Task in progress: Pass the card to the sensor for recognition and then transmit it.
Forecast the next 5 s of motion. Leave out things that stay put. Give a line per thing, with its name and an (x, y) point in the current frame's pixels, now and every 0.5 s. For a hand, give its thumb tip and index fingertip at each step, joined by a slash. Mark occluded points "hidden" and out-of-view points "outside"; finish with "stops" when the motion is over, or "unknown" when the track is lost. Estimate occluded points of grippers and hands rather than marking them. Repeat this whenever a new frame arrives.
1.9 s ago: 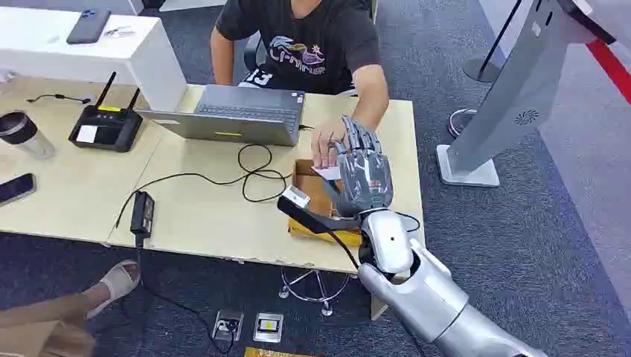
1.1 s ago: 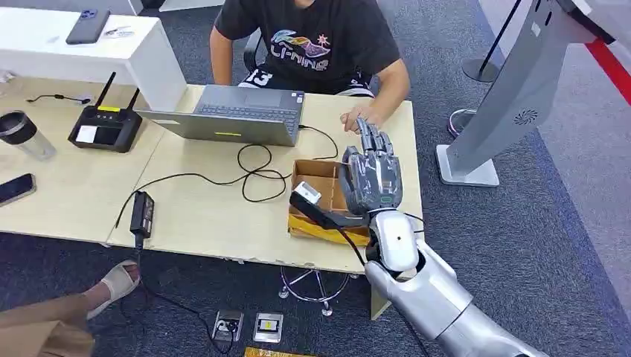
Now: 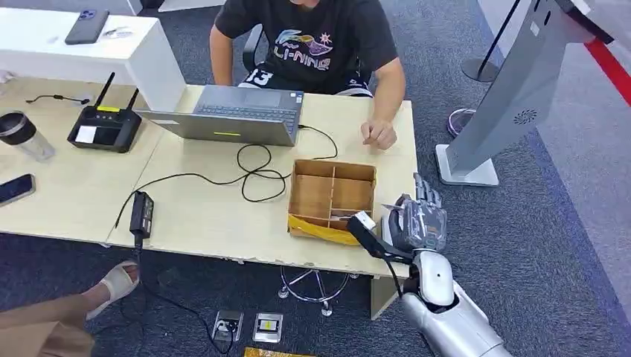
white ID card: (395, 207) (397, 225) hidden hidden hidden hidden hidden hidden hidden hidden (375, 135)
right robot hand: (392, 210)/(404, 197) (393, 229)/(402, 215) (388, 205)/(397, 191) (384, 180)/(392, 168) (372, 155)/(381, 142) (336, 125)/(343, 108) (318, 118)/(324, 93) (323, 140)/(333, 93) (321, 163)/(336, 98) (319, 202)/(327, 136) (318, 240)/(318, 175)
human hand: (363, 131)/(365, 144) (363, 133)/(364, 146) (361, 128)/(361, 142) (359, 123)/(359, 138) (352, 116)/(351, 131) (329, 99)/(319, 117) (319, 99)/(310, 115) (345, 117)/(347, 127) (378, 124)/(386, 138) (387, 140)/(400, 153) (396, 155)/(414, 169)

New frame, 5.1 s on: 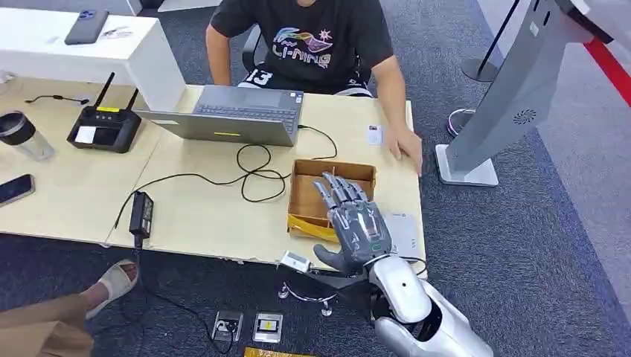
right robot hand: (317, 248)/(317, 182) (314, 252)/(313, 191) (312, 246)/(310, 189) (322, 234)/(323, 181) (338, 222)/(343, 184) (354, 225)/(360, 196) (362, 227)/(369, 201) (356, 236)/(362, 192) (358, 225)/(362, 201) (357, 224)/(360, 205) (351, 224)/(355, 205)

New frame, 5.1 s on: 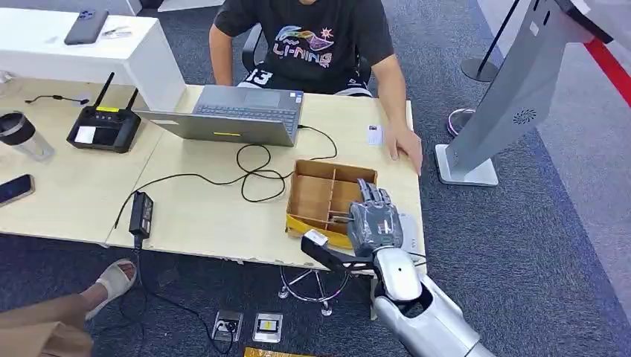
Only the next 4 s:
printed picture card: (347, 219) (348, 202) (335, 139) (307, 102) (297, 106) hidden hidden (368, 134) (363, 193)
right robot hand: (350, 224)/(354, 205) (349, 206)/(355, 187) (338, 143)/(345, 123) (311, 109)/(315, 88) (305, 118)/(302, 95) (308, 129)/(302, 95) (313, 159)/(309, 96) (508, 247)/(525, 201) (488, 298)/(537, 290)
human hand: (394, 158)/(417, 173) (394, 158)/(417, 173) (378, 131)/(393, 146) (335, 95)/(332, 110) (322, 109)/(312, 124) (343, 141)/(344, 154) (349, 161)/(353, 175) (364, 133)/(360, 149) (369, 183)/(377, 191)

